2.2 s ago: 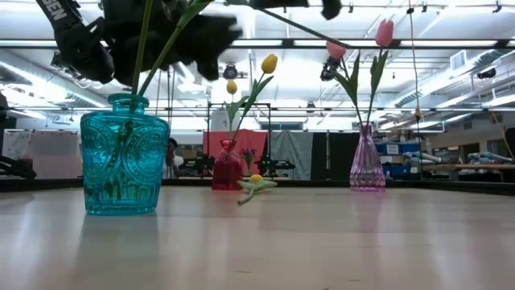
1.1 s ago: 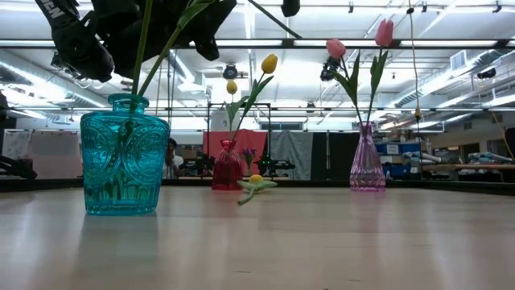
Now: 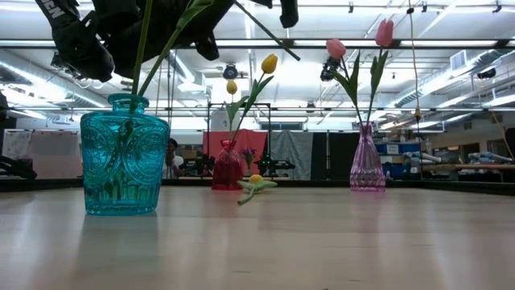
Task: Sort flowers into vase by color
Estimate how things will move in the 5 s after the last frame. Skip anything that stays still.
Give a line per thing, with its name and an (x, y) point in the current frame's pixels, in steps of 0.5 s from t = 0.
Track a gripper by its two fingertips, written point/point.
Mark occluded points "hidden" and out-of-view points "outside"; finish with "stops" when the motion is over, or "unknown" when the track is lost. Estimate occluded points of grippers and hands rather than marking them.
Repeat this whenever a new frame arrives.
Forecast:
green-stemmed flower: (237, 3) (208, 6) (181, 8) (146, 8) (132, 17) (138, 39) (132, 46) stops
yellow tulip: (254, 187) (254, 187) (254, 187) (254, 187) (254, 187) (254, 187) (254, 187) (254, 187) hidden (254, 177) (252, 116)
red glass vase: (228, 167) (228, 167) (228, 167) (228, 167) (228, 167) (228, 167) (228, 167) (228, 167) (224, 167) (208, 167) (200, 166)
yellow tulip: (248, 109) (248, 109) (248, 109) (248, 109) (248, 109) (248, 109) (248, 109) (248, 109) (243, 108) (219, 102) (201, 95)
yellow tulip: (232, 123) (232, 123) (232, 123) (232, 123) (232, 123) (232, 123) (232, 123) (232, 123) (230, 122) (225, 118) (225, 111)
robot's left gripper: outside (206, 0)/(206, 0) (182, 8)/(182, 8) outside outside (147, 35)/(122, 18) (140, 45)/(117, 34) (144, 44)/(124, 34) (149, 42)/(131, 32) (149, 42)/(132, 31) (152, 38)/(136, 27)
robot's right gripper: outside outside (307, 50)/(308, 51) (340, 85)/(341, 86) (341, 98)/(341, 99) (333, 95)/(333, 96) (271, 128)/(274, 129) (228, 178)/(245, 179) (258, 208)/(262, 207) (291, 182)/(291, 182) (309, 98)/(310, 98)

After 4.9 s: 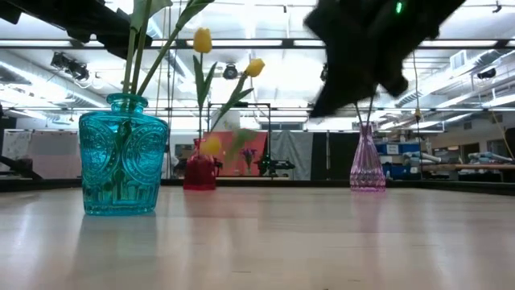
yellow tulip: (254, 135) (242, 40) (237, 2) (241, 2) (245, 2) (243, 3) (224, 5) (176, 14) (181, 30) (186, 45) (192, 61)
robot's left gripper: (150, 42)/(133, 31) (164, 26)/(153, 18) outside outside outside outside outside outside (176, 42)/(176, 42) (189, 58)/(189, 58) (198, 73)/(198, 73)
robot's right gripper: (314, 123)/(314, 123) (268, 41)/(268, 41) outside outside outside outside outside outside (331, 65)/(337, 74) (336, 63)/(338, 71) (336, 76)/(337, 80)

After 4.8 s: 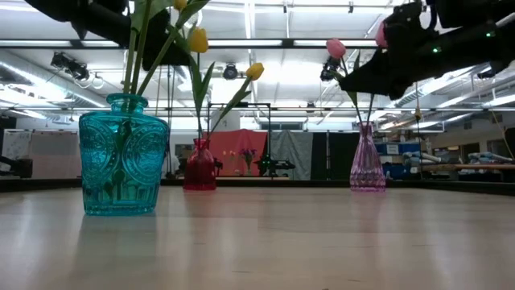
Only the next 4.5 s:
yellow tulip: (189, 55) (196, 75) (205, 90) (210, 93) stops
robot's left gripper: (193, 61)/(193, 61) (201, 82)/(201, 81) (200, 97)/(202, 94) (173, 68)/(175, 64) (151, 40)/(151, 32) (134, 29)/(133, 25) (140, 50)/(140, 49) stops
robot's right gripper: (338, 84)/(341, 89) (334, 77)/(335, 81) (335, 81)/(336, 85) (365, 63)/(363, 69) (388, 53)/(383, 61) (402, 31)/(395, 41) stops

